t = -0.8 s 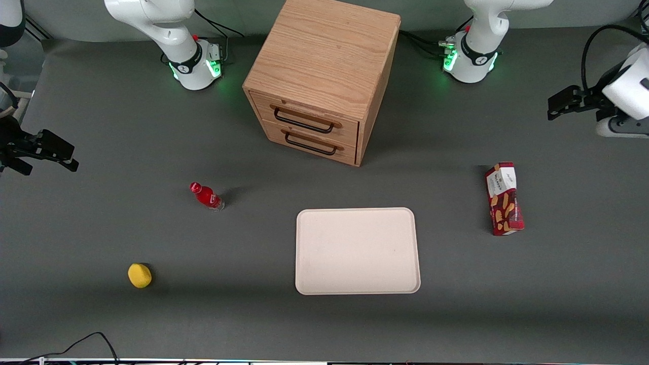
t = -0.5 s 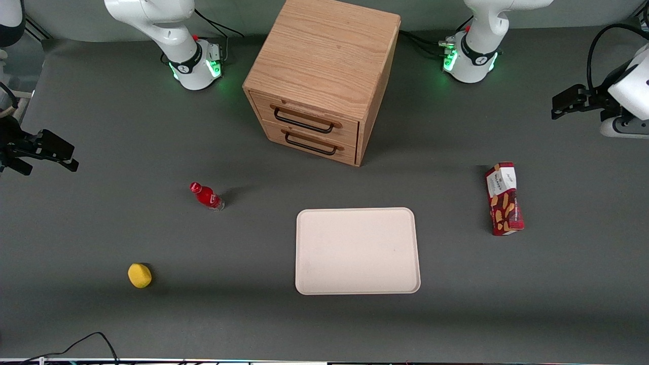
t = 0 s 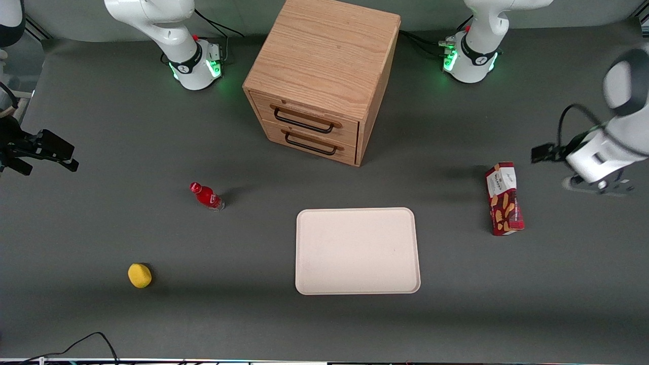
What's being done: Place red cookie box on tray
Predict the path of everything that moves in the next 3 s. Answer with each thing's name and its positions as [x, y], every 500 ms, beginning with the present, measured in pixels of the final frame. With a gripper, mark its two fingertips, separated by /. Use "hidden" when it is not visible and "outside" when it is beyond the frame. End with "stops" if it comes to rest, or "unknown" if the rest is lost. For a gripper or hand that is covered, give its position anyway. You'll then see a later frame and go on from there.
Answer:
red cookie box: [504, 199] [504, 199] [499, 198] [474, 194] [448, 194] [409, 243] [409, 244]
right gripper: [569, 182]/[586, 185] [528, 195]/[549, 195] [490, 204]/[515, 203] [463, 201]/[490, 199] [435, 202]/[463, 199] [399, 248]/[422, 247] [414, 244]/[443, 244]

